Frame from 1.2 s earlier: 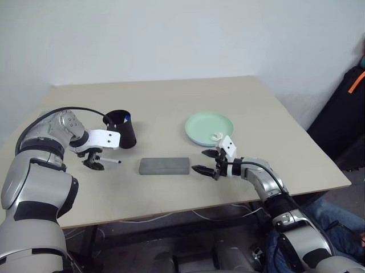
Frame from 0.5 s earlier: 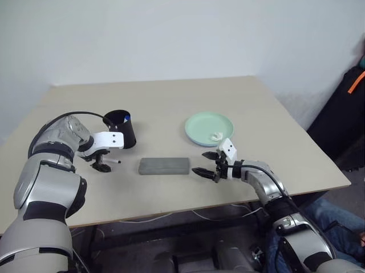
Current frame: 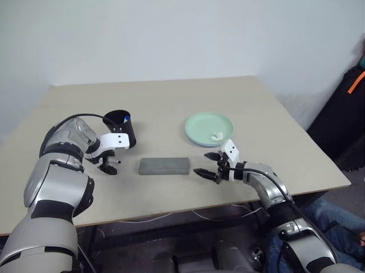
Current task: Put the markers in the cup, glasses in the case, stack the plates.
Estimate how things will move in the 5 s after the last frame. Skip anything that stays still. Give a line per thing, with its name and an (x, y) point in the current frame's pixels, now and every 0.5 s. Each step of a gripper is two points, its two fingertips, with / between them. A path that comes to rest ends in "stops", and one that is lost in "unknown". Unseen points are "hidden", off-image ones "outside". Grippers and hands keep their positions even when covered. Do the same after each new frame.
white marker with black cap: (107, 160) (103, 163) (99, 167) (102, 168) (103, 167) (104, 165) (104, 165) (103, 168) (107, 169) (123, 154) (150, 120)
left gripper: (117, 173)/(114, 155) (117, 176)/(115, 162) (119, 170)/(119, 163) (100, 175)/(100, 164) (104, 174)/(105, 163) (108, 171)/(108, 162) (103, 171)/(104, 162) (103, 171)/(105, 165) (108, 170)/(108, 166) (125, 155)/(124, 151) (152, 120)/(150, 116)

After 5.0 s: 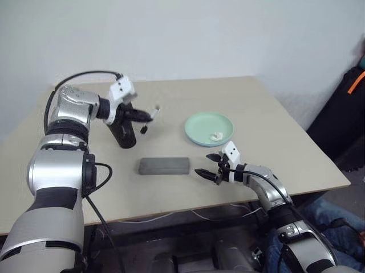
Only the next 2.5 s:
white marker with black cap: (150, 120) (132, 88) (121, 93) (117, 96) hidden hidden
left gripper: (152, 120)/(150, 116) (134, 87)/(131, 85) (124, 92)/(120, 90) (123, 97)/(115, 93) (129, 97)/(116, 91) (132, 93)/(119, 87)
right gripper: (194, 170)/(206, 156) (193, 165)/(205, 150) (190, 154)/(201, 136) (189, 148)/(199, 130) stops

